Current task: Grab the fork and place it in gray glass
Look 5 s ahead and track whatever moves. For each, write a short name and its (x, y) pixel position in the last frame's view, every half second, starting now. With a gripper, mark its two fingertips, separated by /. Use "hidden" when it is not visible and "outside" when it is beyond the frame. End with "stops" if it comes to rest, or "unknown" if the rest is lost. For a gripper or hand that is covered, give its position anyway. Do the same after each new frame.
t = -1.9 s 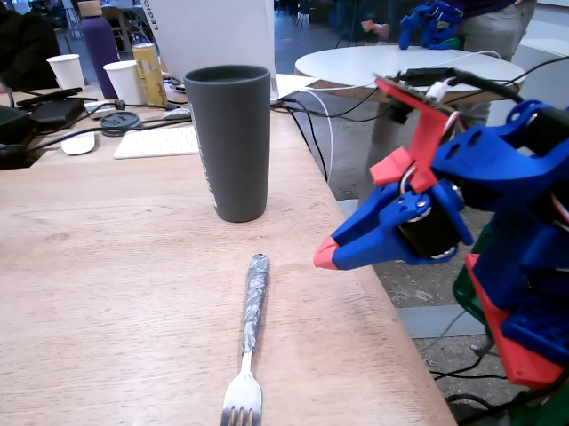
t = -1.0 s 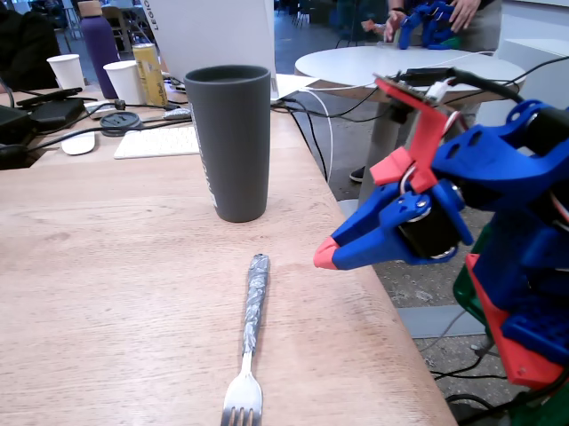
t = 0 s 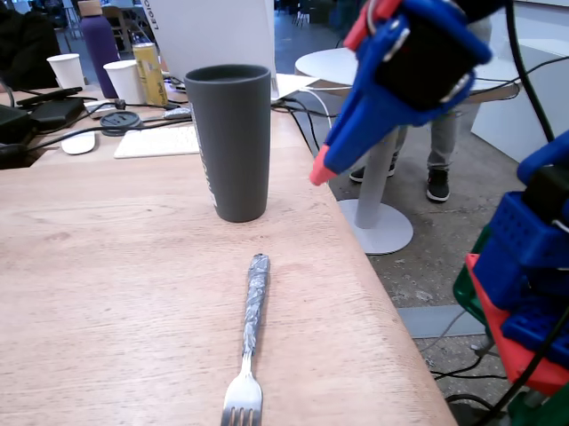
fork with taped handle: (249, 348) (249, 348) (249, 348) (249, 348) (249, 348) (249, 348) (249, 348) (249, 348) (242, 348) (231, 348) (222, 343)
gripper: (314, 180)/(314, 180) (282, 166)/(282, 166) (284, 172)/(284, 172) (317, 277)/(317, 277) (333, 349)/(333, 349) (302, 300)/(302, 300) (259, 318)/(259, 318) (244, 309)/(199, 289) (249, 330)/(188, 305) (247, 342)/(188, 319) (249, 341)/(241, 338)

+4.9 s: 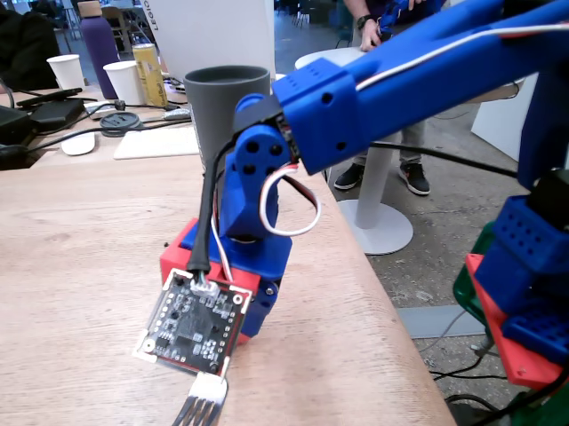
fork with taped handle: (222, 348) (219, 326) (132, 213) (146, 173) (159, 133) (173, 93) (191, 67) (209, 41) (220, 81) (222, 115) (220, 115)
gripper: (249, 345)/(241, 342) (242, 314)/(235, 311) (188, 194)/(181, 186) (217, 223)/(216, 216) (207, 201)/(208, 195) (137, 23)/(142, 19) outside outside (211, 72)/(218, 66) (218, 57)/(239, 42) (141, 42)/(160, 18)

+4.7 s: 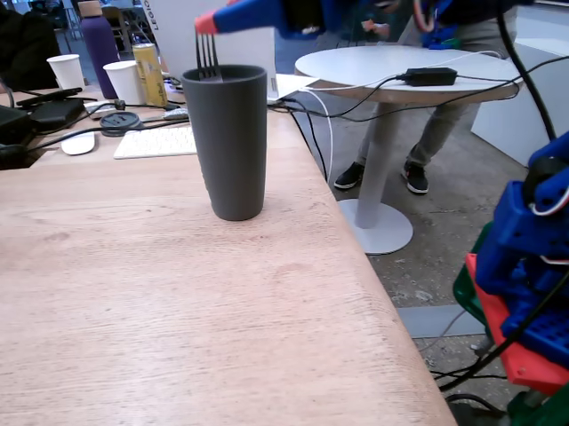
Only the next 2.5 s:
gripper: outside (173, 115)/(185, 90) (275, 236)/(274, 230) (323, 296)/(323, 296) stops

